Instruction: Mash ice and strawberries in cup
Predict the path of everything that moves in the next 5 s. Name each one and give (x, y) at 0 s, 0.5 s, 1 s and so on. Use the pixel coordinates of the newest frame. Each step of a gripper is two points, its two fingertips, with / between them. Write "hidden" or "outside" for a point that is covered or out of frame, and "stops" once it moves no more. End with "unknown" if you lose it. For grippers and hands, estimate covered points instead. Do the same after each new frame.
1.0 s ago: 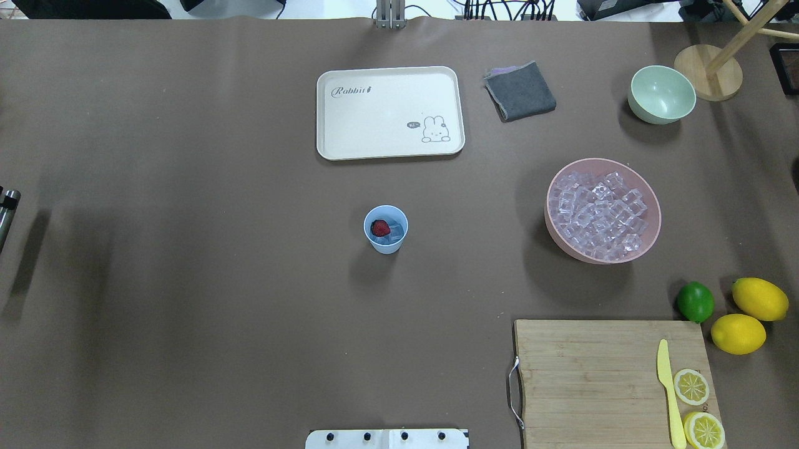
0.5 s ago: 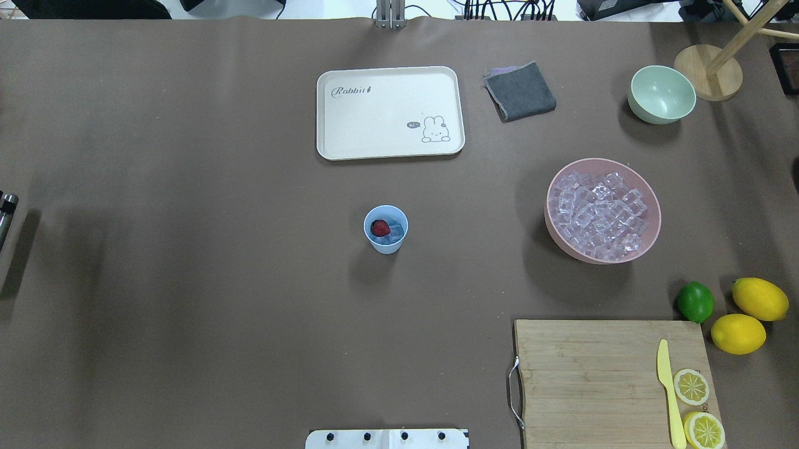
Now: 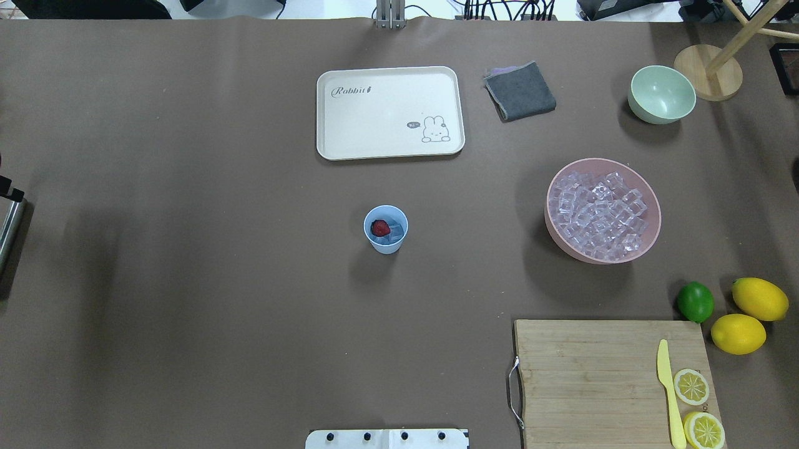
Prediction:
robot's left gripper: outside/(21, 200) outside/(13, 181) outside outside outside outside outside outside outside outside outside

